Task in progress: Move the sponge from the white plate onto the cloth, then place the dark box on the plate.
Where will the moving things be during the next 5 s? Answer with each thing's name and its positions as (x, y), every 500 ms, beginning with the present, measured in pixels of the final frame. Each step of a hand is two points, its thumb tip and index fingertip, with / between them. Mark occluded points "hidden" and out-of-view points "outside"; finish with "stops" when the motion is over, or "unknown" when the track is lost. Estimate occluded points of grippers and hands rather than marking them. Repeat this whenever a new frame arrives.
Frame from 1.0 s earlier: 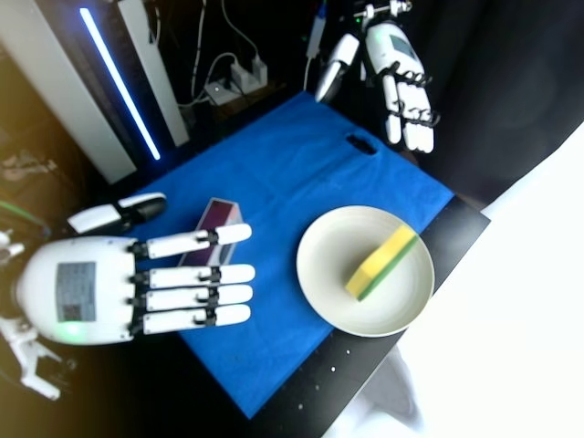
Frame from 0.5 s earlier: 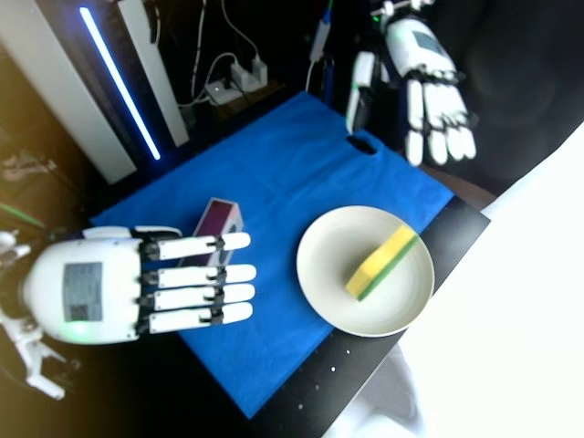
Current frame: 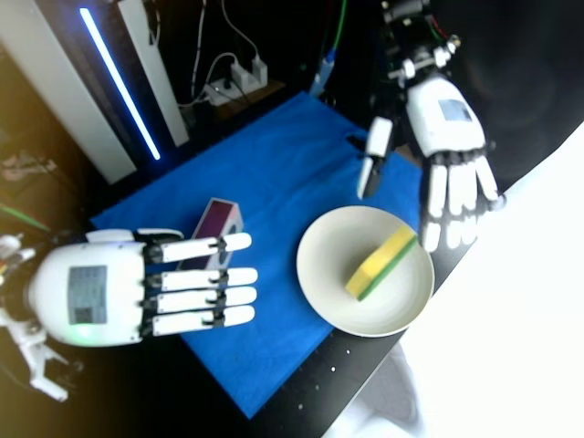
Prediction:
yellow and green sponge: (381, 263) (381, 263) (360, 194) (334, 140) (304, 145) (308, 171) (316, 193) stops
dark purple box: (211, 245) (211, 245) (211, 245) (211, 245) (211, 245) (211, 245) (211, 245) (211, 245) (211, 245) (204, 244) (244, 186)
left robot hand: (182, 236)/(250, 240) (181, 235)/(250, 241) (180, 227)/(250, 234) (180, 221)/(249, 228) (182, 221)/(250, 227) (178, 218)/(248, 224) (166, 194)/(248, 201) (167, 203)/(249, 216) (182, 214)/(255, 228) (179, 239)/(232, 248) (215, 176)/(276, 182)
right robot hand: (362, 197)/(429, 250) (372, 235)/(412, 277) (357, 169)/(381, 198) (338, 119)/(348, 137) (310, 130)/(317, 155) (300, 134)/(328, 176) (292, 103)/(342, 132) (294, 87)/(357, 91) (297, 91)/(364, 97) (294, 97)/(358, 109) (294, 95)/(362, 111)

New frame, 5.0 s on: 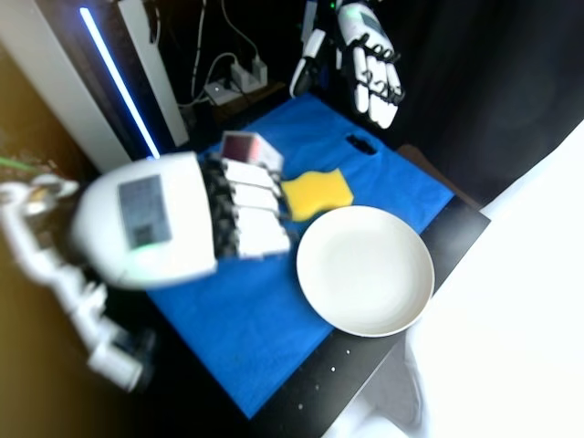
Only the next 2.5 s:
dark purple box: (244, 186) (340, 230) (360, 243) (359, 253) stops
left robot hand: (215, 176)/(276, 182) (316, 219)/(379, 230) (339, 228)/(401, 234) (332, 210)/(425, 225) (239, 179)/(342, 193) (106, 152)/(126, 162)
right robot hand: (294, 95)/(362, 111) (297, 103)/(368, 118) (287, 110)/(351, 124) (283, 108)/(348, 124) (284, 91)/(359, 111) (287, 47)/(387, 86)

